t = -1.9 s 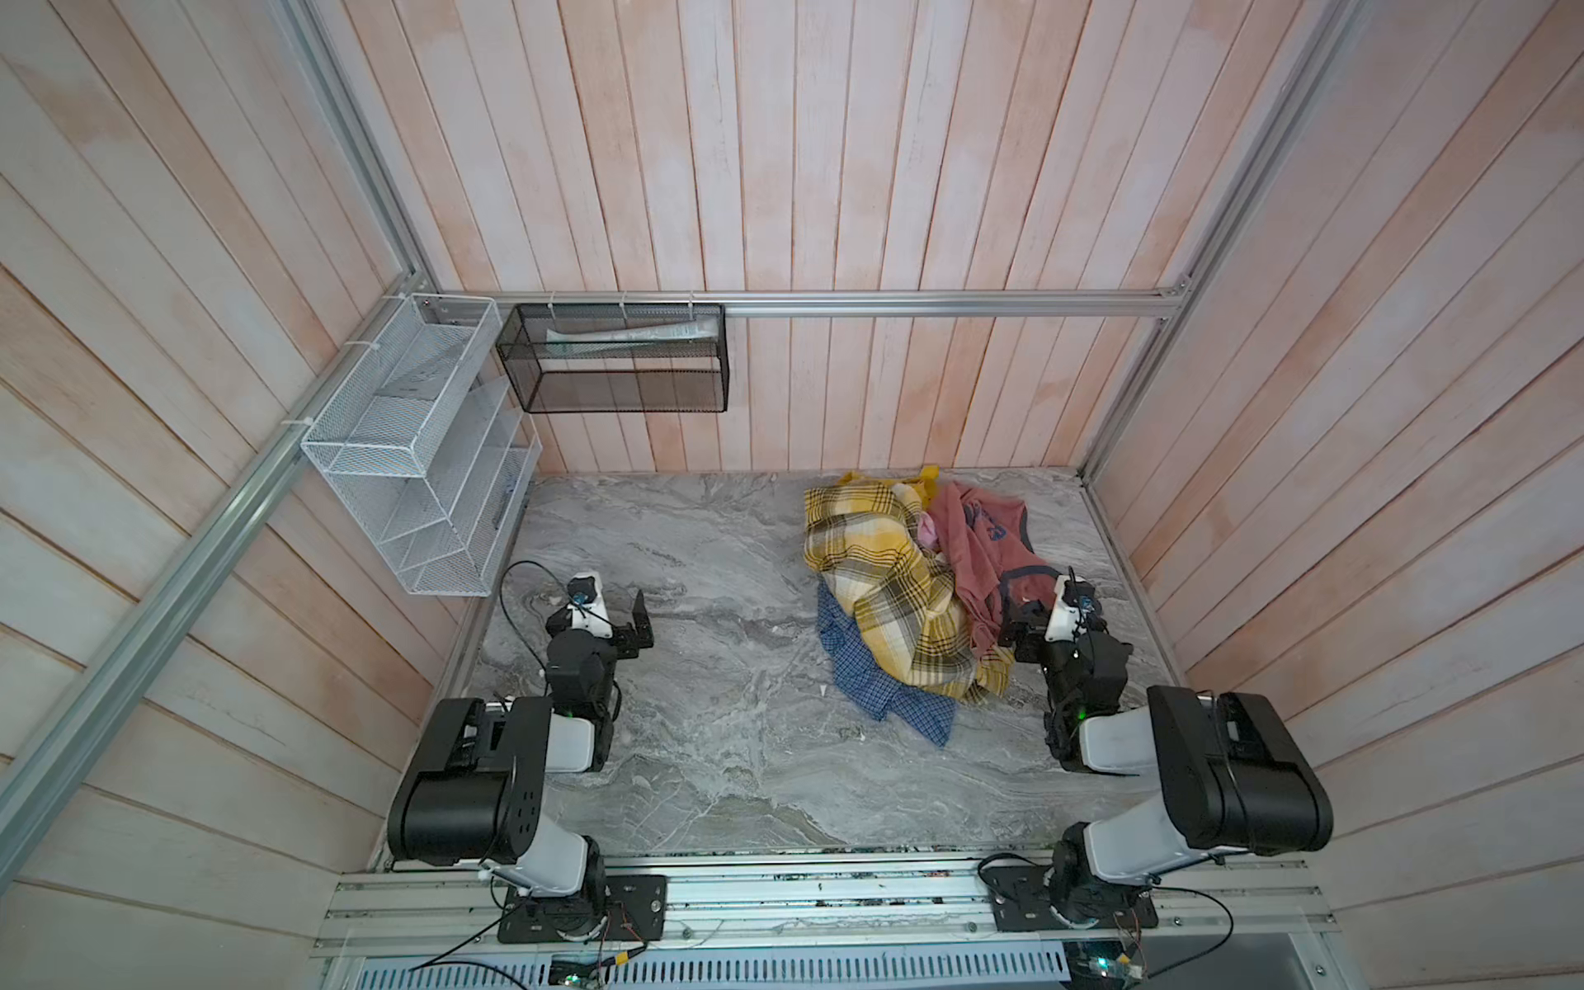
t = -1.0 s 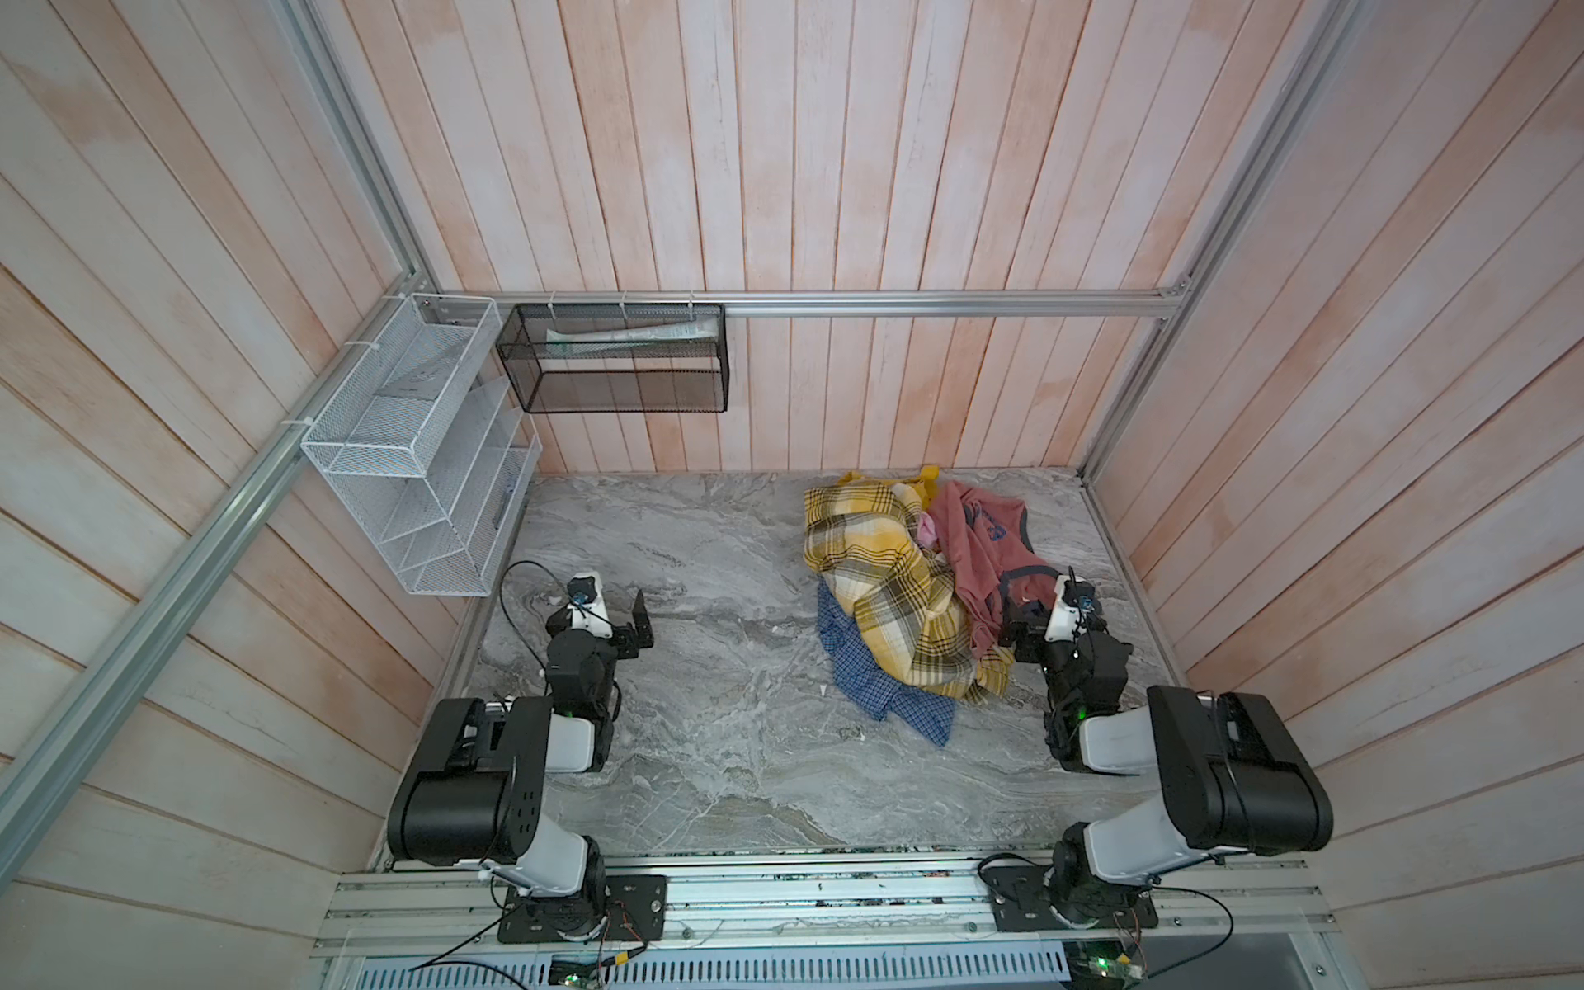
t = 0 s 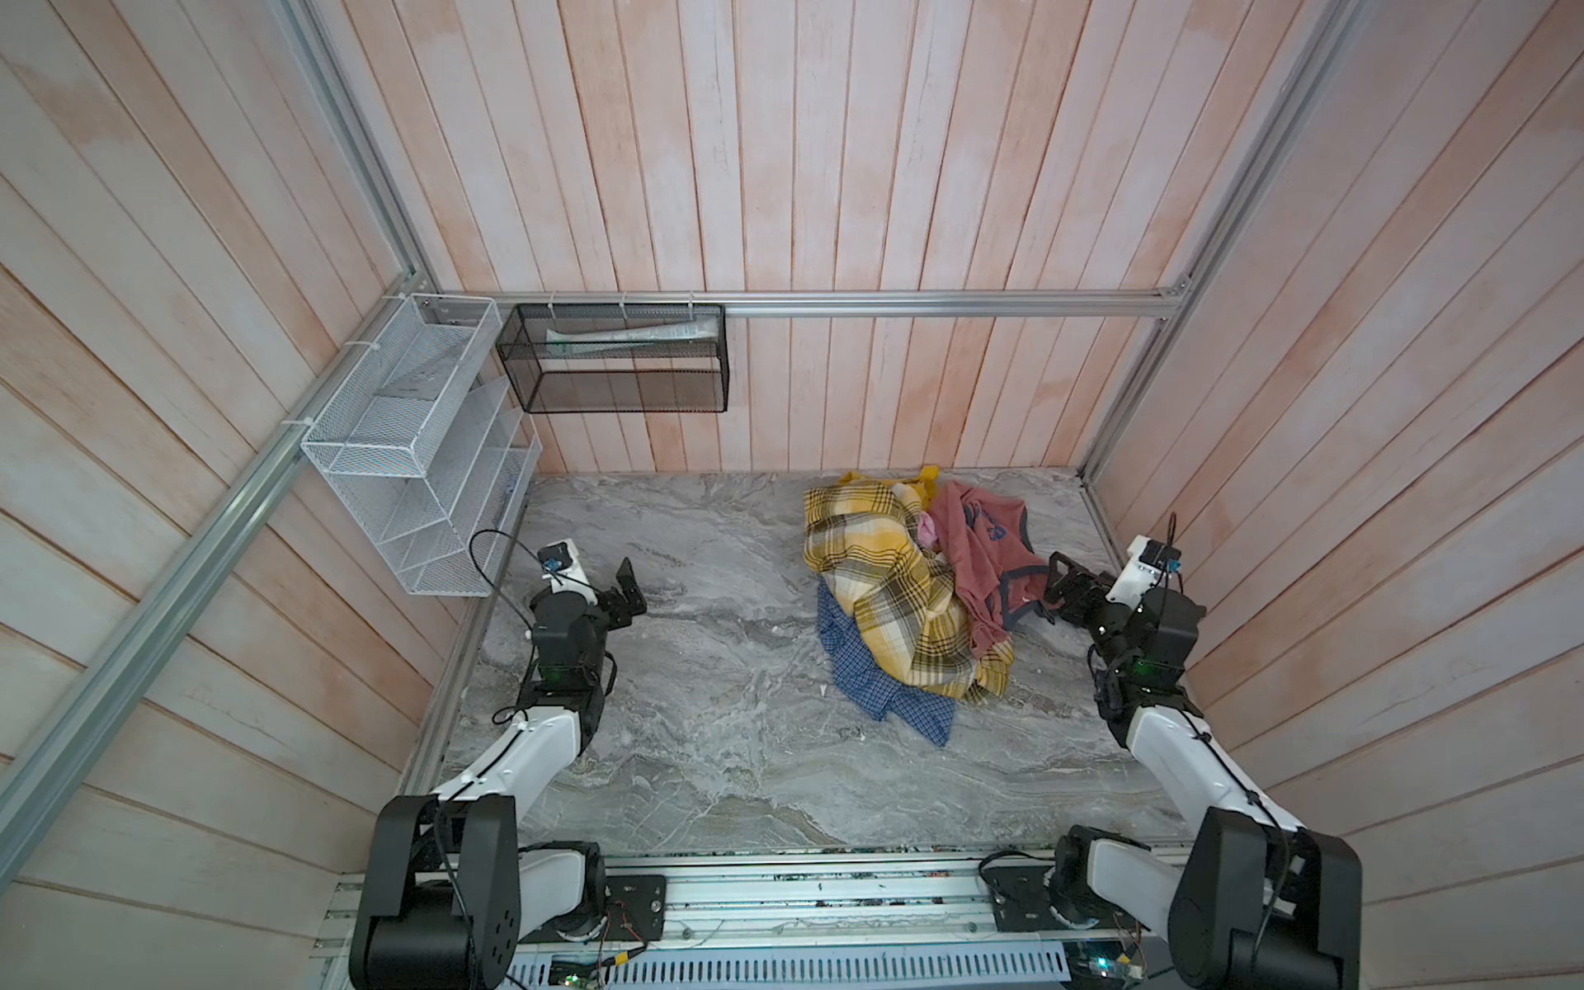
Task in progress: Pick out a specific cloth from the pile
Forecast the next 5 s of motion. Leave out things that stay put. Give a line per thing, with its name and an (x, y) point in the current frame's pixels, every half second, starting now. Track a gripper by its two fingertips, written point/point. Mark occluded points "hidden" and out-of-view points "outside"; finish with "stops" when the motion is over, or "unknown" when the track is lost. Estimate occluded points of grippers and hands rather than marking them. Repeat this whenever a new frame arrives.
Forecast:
blue checked cloth: (879, 653) (879, 653) (879, 653) (879, 653) (879, 653) (879, 653) (878, 648) (875, 634) (883, 619) (908, 585) (929, 567)
yellow plaid cloth: (894, 582) (894, 582) (894, 582) (894, 582) (894, 582) (894, 582) (891, 577) (884, 564) (885, 552) (892, 549) (897, 547)
pink cloth: (908, 557) (908, 557) (908, 557) (908, 557) (908, 557) (908, 557) (908, 557) (908, 557) (908, 557) hidden (886, 604)
robot's left gripper: (567, 578)/(627, 562) (581, 593)/(640, 575) (586, 595)/(643, 576) (596, 594)/(653, 577) (597, 596)/(655, 579) (600, 597)/(657, 580) (598, 599)/(655, 581) (598, 599)/(657, 582) (611, 593)/(671, 581) (622, 588)/(683, 581) (629, 580)/(691, 576)
robot's right gripper: (1056, 556)/(1098, 574) (1017, 591)/(1040, 612) (985, 617)/(1009, 638) (982, 670)/(1005, 694) (966, 680)/(984, 699) (935, 703)/(953, 720) (919, 703)/(925, 709) (919, 654)/(919, 654) (930, 570)/(931, 570) (964, 536)/(964, 536) (998, 498)/(998, 498)

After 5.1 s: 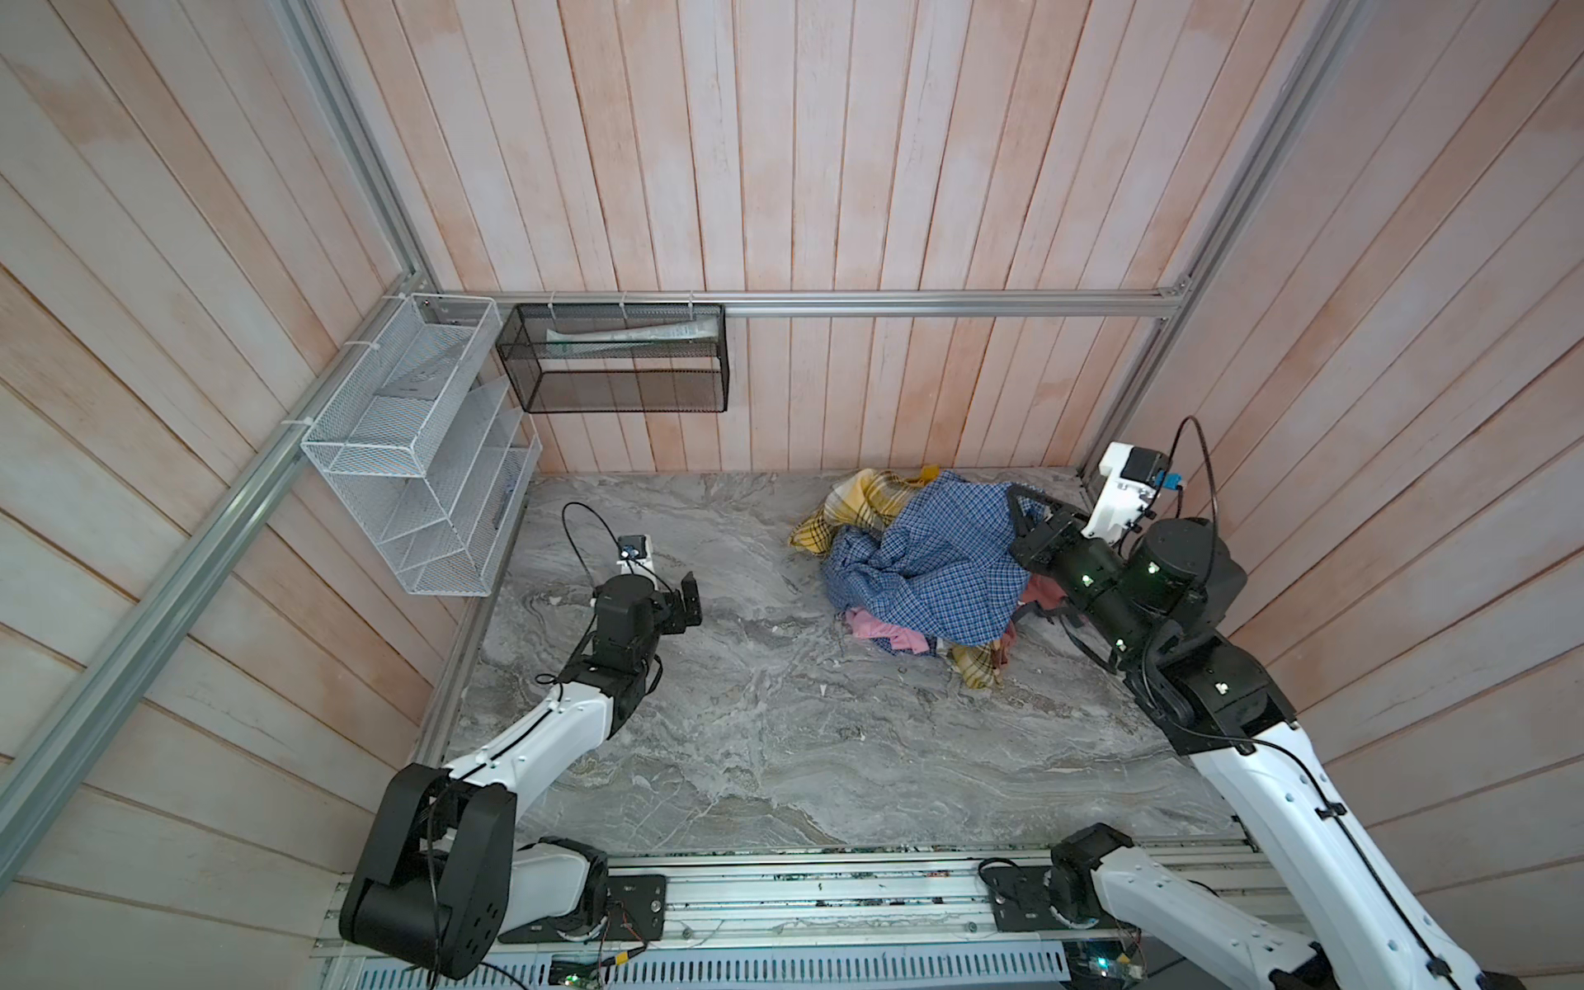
blue checked cloth: (933, 564) (949, 557) (955, 576) (966, 602) (970, 610) (953, 605) (947, 593) (944, 590) (923, 564) (869, 525) (822, 475)
yellow plaid cloth: (898, 547) (904, 543) (906, 544) (906, 542) (911, 541) (934, 529) (961, 529) (975, 549) (973, 564) stops
robot's left gripper: (629, 581)/(691, 577) (654, 573)/(715, 578) (787, 558)/(836, 593) (839, 563)/(880, 604) (874, 565)/(885, 575) (888, 529)/(890, 531) (938, 457)/(942, 461) (946, 491)/(949, 495) (902, 435)/(907, 440) (852, 378)/(858, 383) (775, 310)/(782, 314)
robot's right gripper: (1011, 488)/(1011, 488) (1024, 442)/(1024, 442) (1030, 481)/(1030, 481) (1047, 512)/(1047, 512) (1049, 529)/(1052, 531) (1024, 550)/(1051, 568) (1021, 546)/(1060, 568) (1026, 545)/(1069, 565) (1027, 543)/(1070, 562) (1024, 540)/(1064, 559) (1017, 540)/(1056, 559)

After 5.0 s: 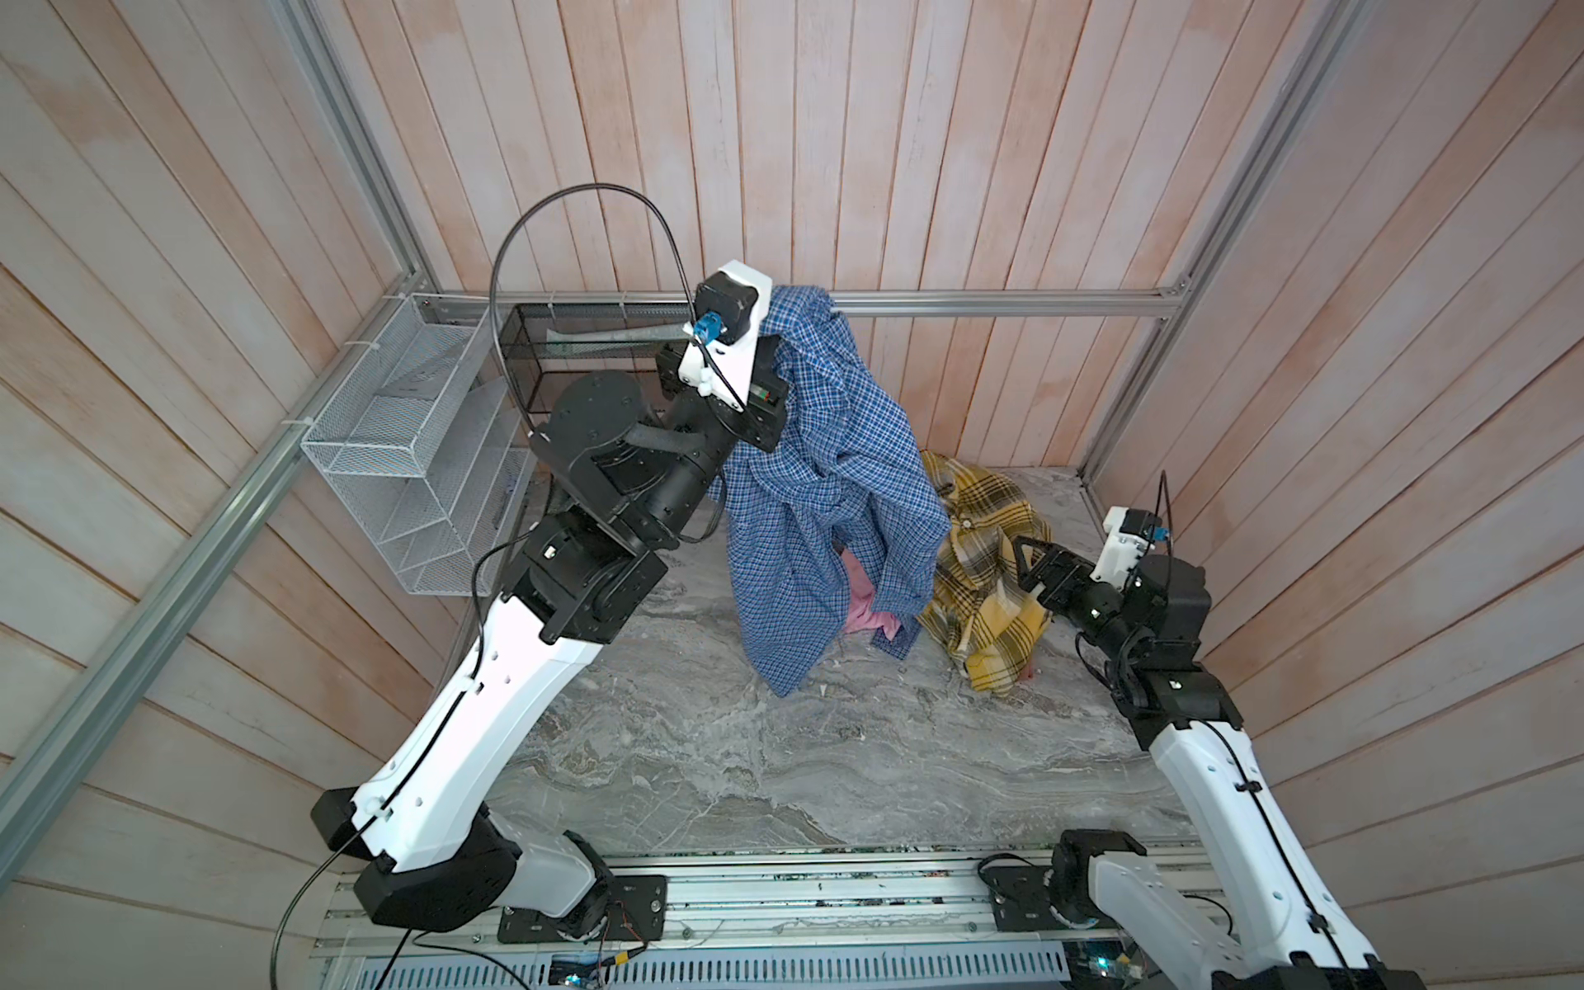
blue checked cloth: (822, 475) (712, 408) (625, 401) (617, 496) (624, 551) (633, 570) (634, 581) stops
robot's left gripper: (775, 310)/(782, 314) (610, 180)/(620, 182) (518, 158)/(528, 159) (568, 357)/(574, 358) (597, 477)/(602, 476) (593, 525)/(597, 523) (574, 584)/(596, 572) (564, 617)/(608, 590) (559, 585)/(610, 558) (604, 523)/(656, 514) (633, 517)/(678, 517)

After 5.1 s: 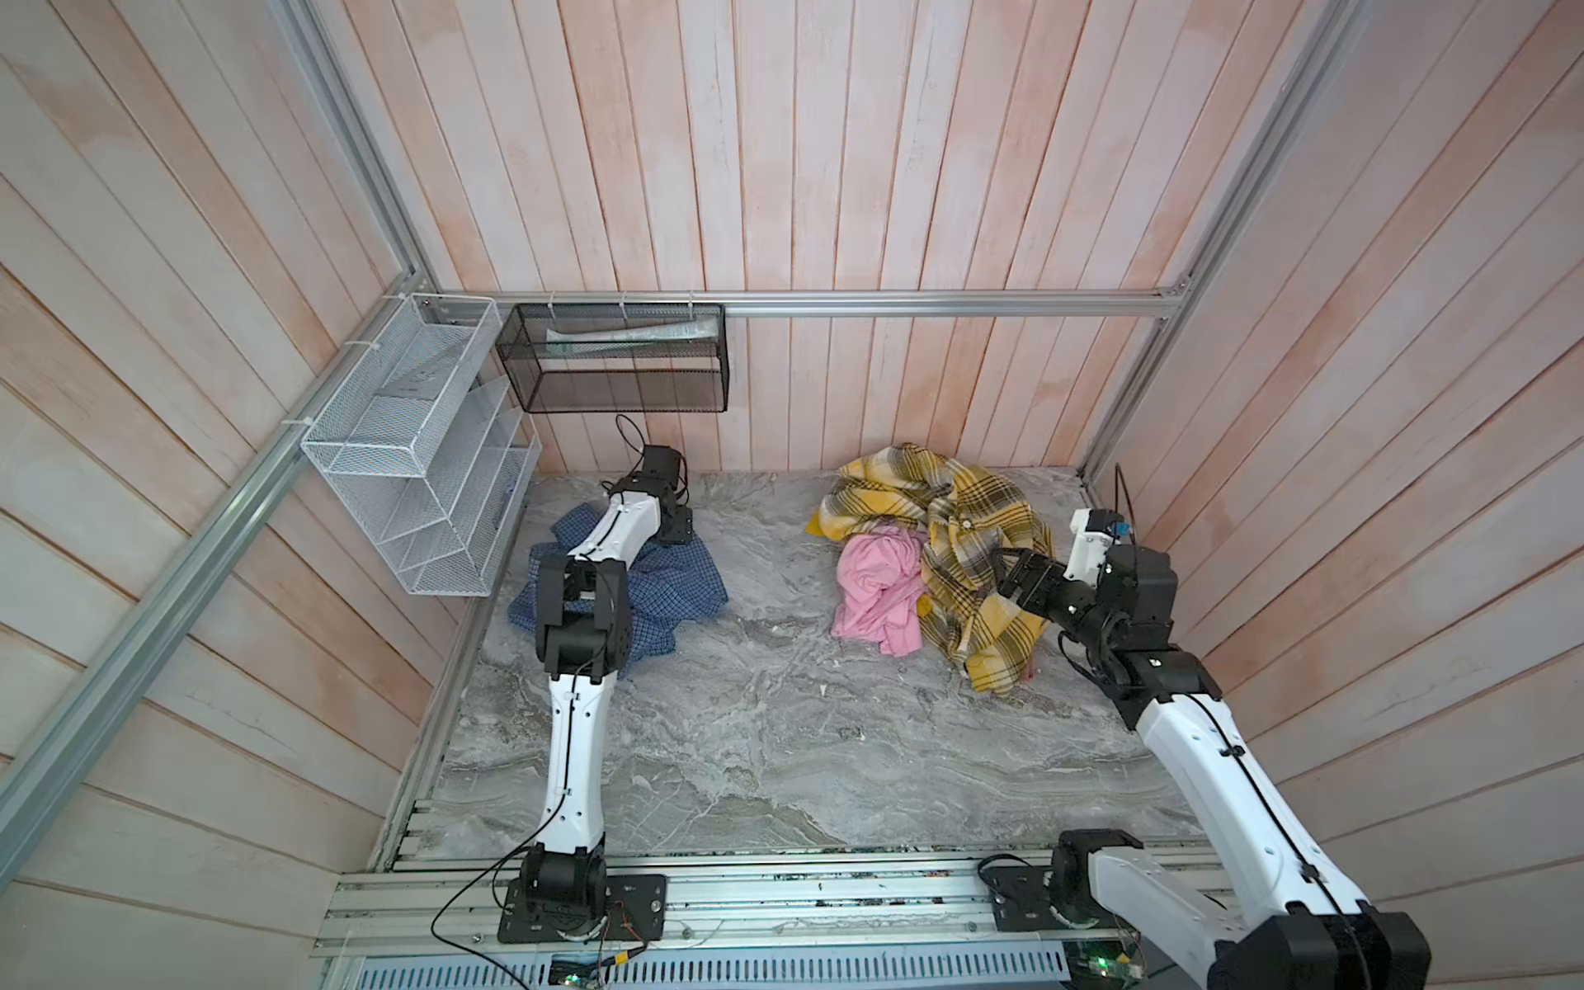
robot's left gripper: (636, 532)/(678, 533) (668, 538)/(673, 539) (645, 421)/(646, 420) (582, 510)/(584, 510) (565, 626)/(572, 623) (551, 640)/(602, 623) (596, 612)/(644, 598) (573, 597)/(632, 576) (563, 535)/(624, 517) (600, 599)/(644, 579) (601, 611)/(644, 586)
robot's right gripper: (994, 550)/(1034, 568) (996, 547)/(1036, 564) (996, 546)/(1036, 563) (992, 547)/(1032, 563) (988, 552)/(1026, 567) (987, 553)/(1026, 568) (990, 554)/(1029, 569) (990, 558)/(1030, 572) (990, 558)/(1031, 571) (1003, 587)/(1048, 597) (1024, 594)/(1080, 603)

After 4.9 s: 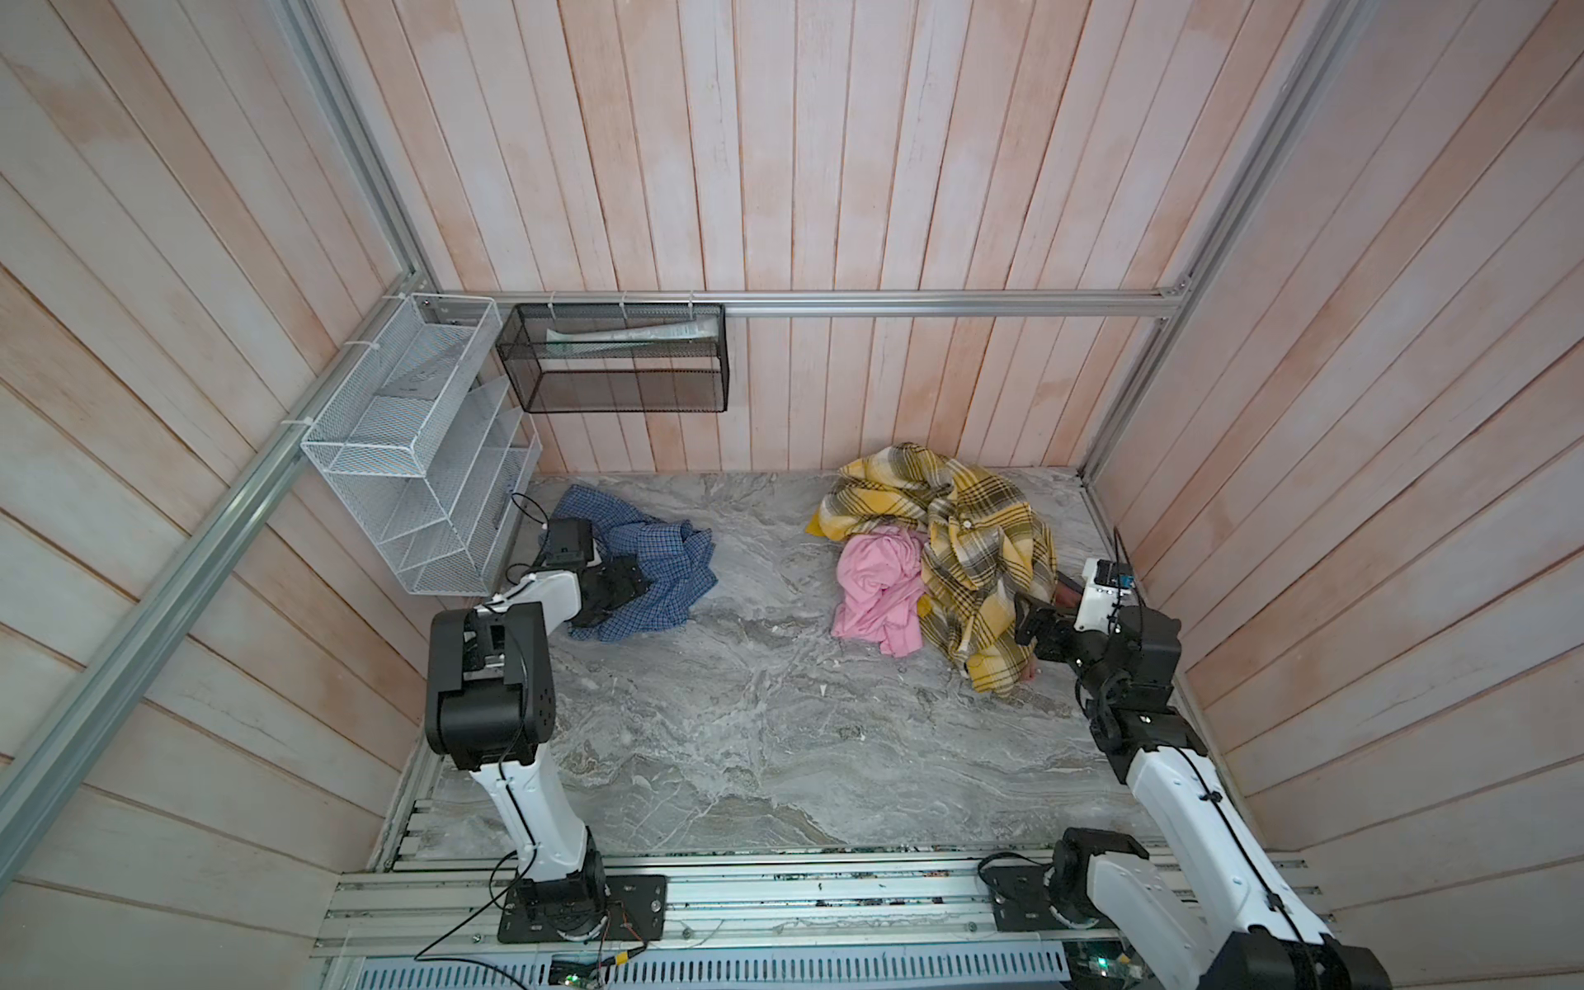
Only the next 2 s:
robot's left gripper: (601, 607)/(644, 583) (592, 619)/(640, 589) (564, 616)/(621, 593) stops

